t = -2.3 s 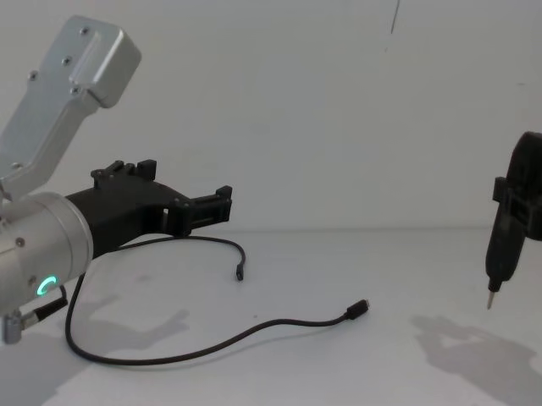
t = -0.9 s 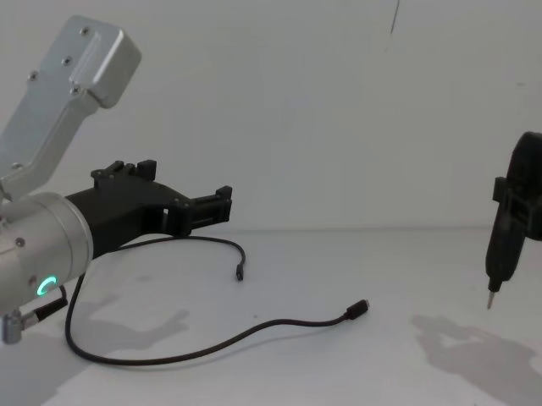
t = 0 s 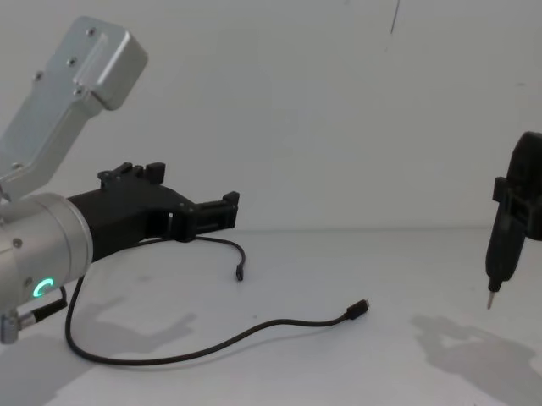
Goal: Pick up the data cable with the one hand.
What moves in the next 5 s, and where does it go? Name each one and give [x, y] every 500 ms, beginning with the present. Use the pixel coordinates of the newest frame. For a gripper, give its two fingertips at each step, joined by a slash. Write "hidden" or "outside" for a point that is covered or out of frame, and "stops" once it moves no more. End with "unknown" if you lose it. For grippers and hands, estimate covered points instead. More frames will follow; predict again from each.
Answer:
black data cable: [195, 311] [195, 311] [195, 311] [195, 311] [195, 311] [195, 311] [195, 311] [195, 311] [191, 309] [185, 307] [181, 304]
robot's left gripper: [168, 164]/[237, 196] [191, 186]/[249, 229] [197, 226]/[242, 270] [215, 259]/[259, 296] [223, 277]/[267, 314] [233, 270]/[277, 310] [239, 274]/[281, 318] [244, 285]/[284, 331] [247, 294]/[284, 337] [255, 306]/[274, 329] [260, 315]/[263, 318]

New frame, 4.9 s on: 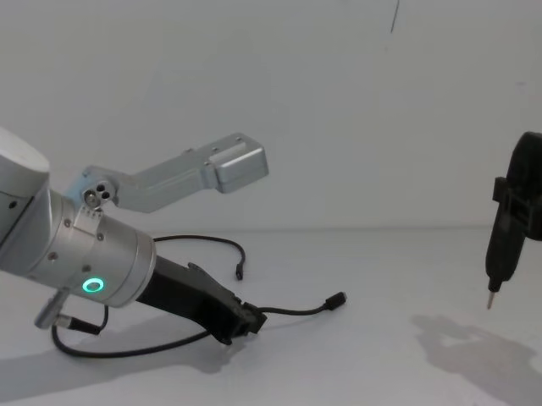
black data cable: [181, 304] [187, 294] [193, 282] [195, 275] [197, 267] stops
black voltage tester pen: [514, 213] [508, 182] [500, 143] [481, 121] [461, 99] [444, 94] [428, 92] [420, 100] [420, 111] [421, 118] [422, 119]
robot's left gripper: [259, 314]/[265, 320] [261, 309]/[264, 313] [264, 277]/[267, 281] [263, 254]/[266, 258] [263, 247]/[266, 251] stops
robot's right gripper: [503, 191]/[524, 187] [502, 179]/[523, 176] [489, 121]/[509, 119] [469, 84]/[487, 84] [452, 72]/[469, 73] [435, 67]/[452, 69] [421, 67]/[438, 70] [414, 75]/[429, 78] [413, 88]/[428, 91] [413, 95]/[428, 99] [416, 95]/[431, 99]

